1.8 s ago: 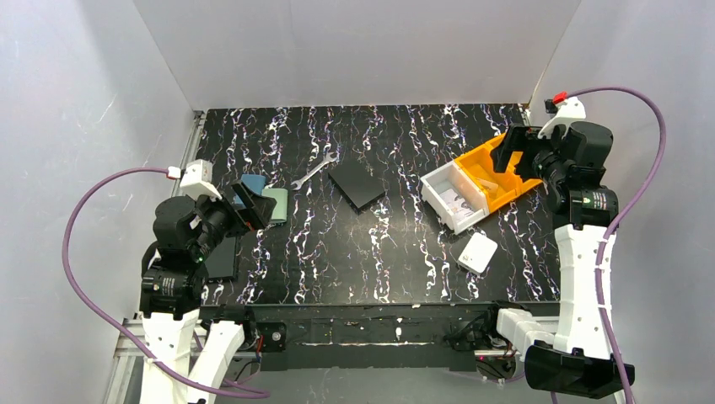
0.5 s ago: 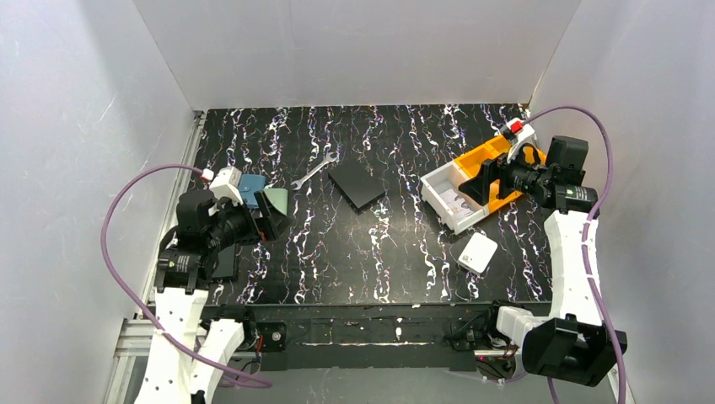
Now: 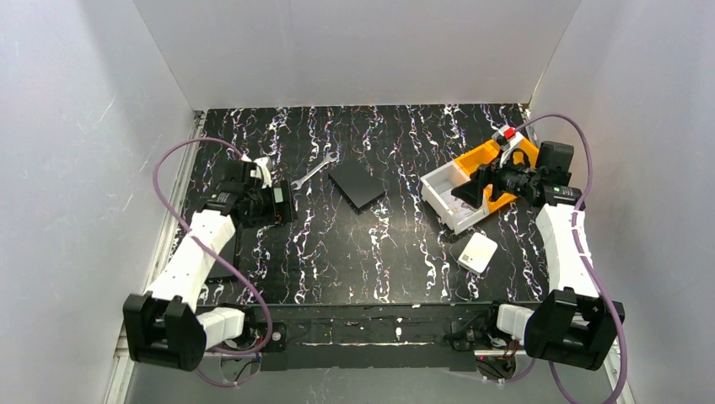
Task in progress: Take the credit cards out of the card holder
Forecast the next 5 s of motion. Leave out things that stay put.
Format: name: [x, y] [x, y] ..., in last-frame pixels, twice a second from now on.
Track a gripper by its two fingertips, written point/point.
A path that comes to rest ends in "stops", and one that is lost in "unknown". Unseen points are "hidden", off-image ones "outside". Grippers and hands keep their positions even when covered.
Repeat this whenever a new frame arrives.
green card holder: [274, 205] [274, 205] [274, 205] [274, 205] [274, 205] [274, 205] [273, 205] [271, 205] [274, 205] [301, 208] [322, 230]
robot's left gripper: [267, 223]/[296, 218] [263, 205]/[280, 204] [262, 205]/[275, 205] [263, 208]/[274, 208] [263, 207]/[273, 208] [262, 206]/[271, 206] [262, 203]/[272, 202] [262, 202]/[269, 201] [271, 201]/[272, 201] [310, 214]/[311, 214] [319, 250]/[320, 250]
robot's right gripper: [452, 190]/[469, 175] [446, 201]/[462, 184] [446, 200]/[462, 183] [446, 201]/[462, 185] [446, 201]/[463, 185] [446, 201]/[462, 185] [446, 201]/[462, 185] [446, 201]/[462, 185] [446, 202]/[462, 185] [439, 207]/[453, 190] [394, 246]/[397, 218]

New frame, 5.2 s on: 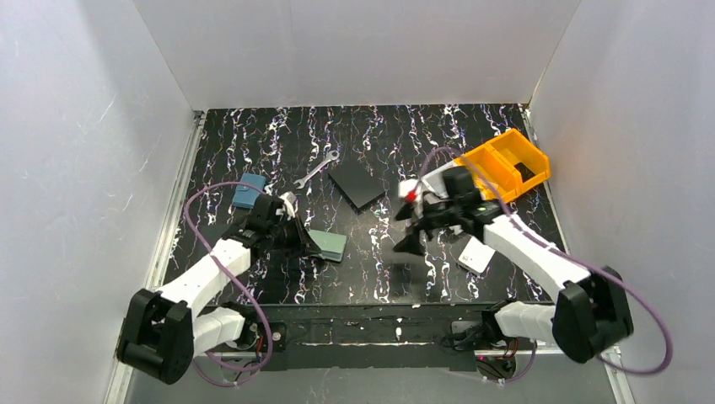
green card holder: [326, 244] [325, 250] [323, 251] [334, 250] [367, 248] [375, 240] [370, 242] stops
robot's left gripper: [319, 251]/[320, 250] [315, 259]/[316, 259] [314, 262]/[315, 261] [314, 261]/[315, 261] [331, 253]/[332, 253] [326, 252]/[330, 251] [310, 224]/[336, 220] [307, 207]/[331, 209] [304, 212]/[329, 216] [308, 212]/[331, 216] [322, 216]/[341, 215]
robot's right gripper: [393, 248]/[395, 219] [347, 285]/[337, 254] [332, 259]/[331, 251] [357, 224]/[357, 224] [401, 236]/[401, 236] [406, 239]/[419, 230] [370, 256]/[368, 226] [367, 263]/[365, 234] [368, 261]/[367, 235] [367, 253]/[367, 239] [370, 243]/[370, 238]

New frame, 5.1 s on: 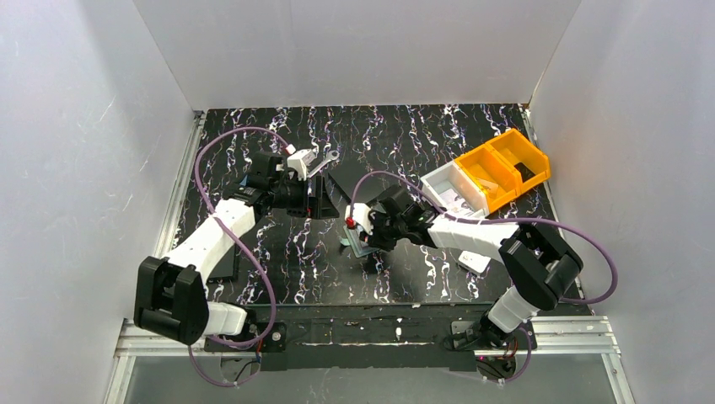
robot's left gripper: [318, 212]/[338, 214] [336, 221]/[351, 214] [349, 230]/[362, 222] [358, 235]/[369, 228] [361, 233]/[372, 227] [363, 230]/[375, 222] [363, 229]/[375, 222] [367, 226]/[378, 219] [374, 223]/[385, 215] [380, 225]/[392, 218] [386, 231]/[398, 224]
robot's right gripper: [369, 245]/[370, 238] [374, 236]/[374, 234] [382, 233]/[383, 230] [385, 230]/[386, 229] [386, 230]/[386, 229] [385, 233]/[389, 229] [386, 229]/[391, 222] [393, 217]/[400, 209] [400, 220]/[400, 220] [399, 223]/[402, 222] [405, 206]/[410, 201]

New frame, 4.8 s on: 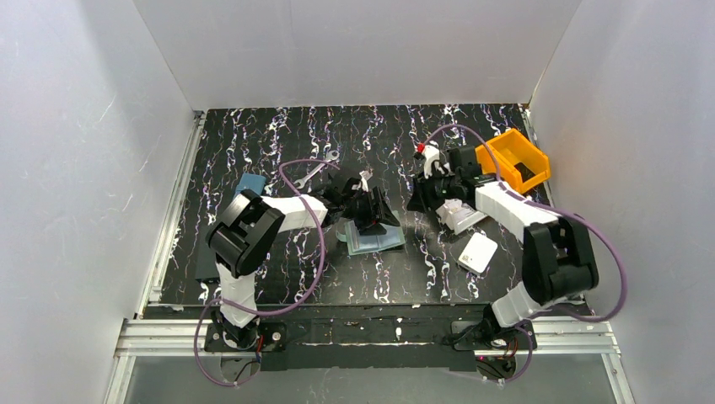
robot's left gripper: [387, 231]/[398, 224] [381, 220]/[393, 214] [365, 231]/[377, 225] [357, 235]/[369, 230] [358, 239]/[370, 235] [363, 239]/[375, 234] [366, 237]/[376, 233] [371, 233]/[382, 228] [377, 227]/[388, 222] [357, 226]/[371, 221] [332, 231]/[347, 227]
robot's right gripper: [406, 208]/[412, 204] [397, 207]/[397, 207] [387, 218]/[387, 218] [387, 229]/[387, 229] [388, 229]/[388, 229] [387, 228]/[387, 228] [383, 231]/[386, 229] [381, 233]/[386, 230] [390, 215]/[398, 210] [377, 228]/[384, 221] [363, 242]/[377, 224]

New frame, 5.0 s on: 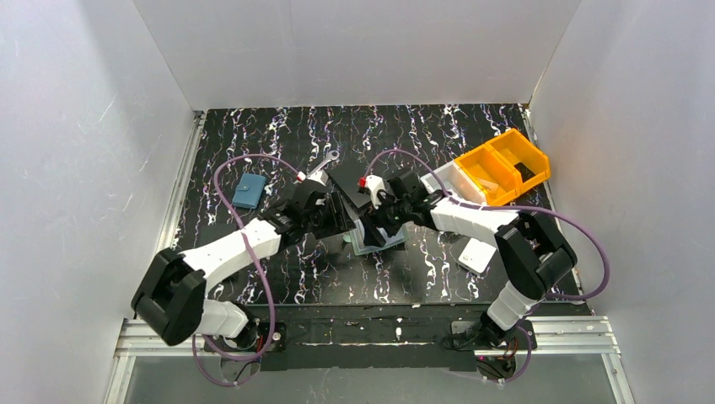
robot's left gripper: [340, 230]/[354, 225] [327, 241]/[341, 237] [342, 238]/[355, 233] [364, 226]/[369, 223] [365, 218]/[367, 217] [361, 216]/[363, 216] [368, 218]/[370, 218] [375, 219]/[377, 219] [384, 224]/[387, 223] [384, 227]/[388, 226] [367, 224]/[373, 223]
robot's right gripper: [365, 242]/[377, 226] [365, 240]/[379, 222] [371, 230]/[376, 224] [376, 230]/[381, 226] [376, 232]/[381, 228] [377, 233]/[381, 230] [377, 233]/[381, 229] [378, 230]/[389, 222] [389, 215]/[396, 206] [385, 223]/[386, 222] [385, 232]/[387, 231]

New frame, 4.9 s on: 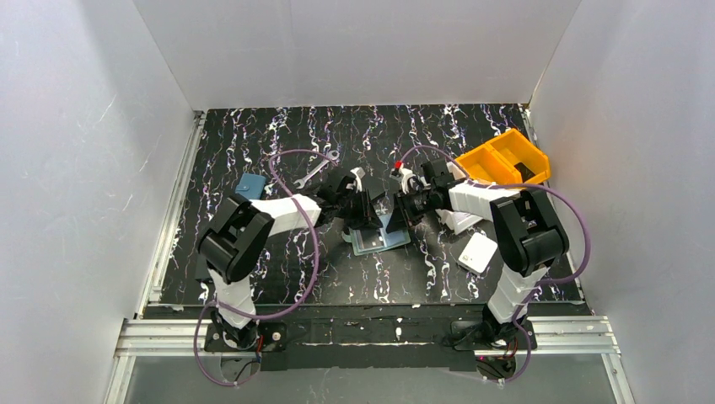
robot's left gripper: [377, 226]/[381, 225] [361, 232]/[366, 230] [360, 238]/[363, 237] [361, 238]/[363, 237] [360, 237]/[361, 236] [351, 238]/[353, 238] [358, 231]/[363, 229] [364, 237]/[366, 236] [366, 236]/[367, 235] [369, 237]/[370, 237] [358, 241]/[358, 241]

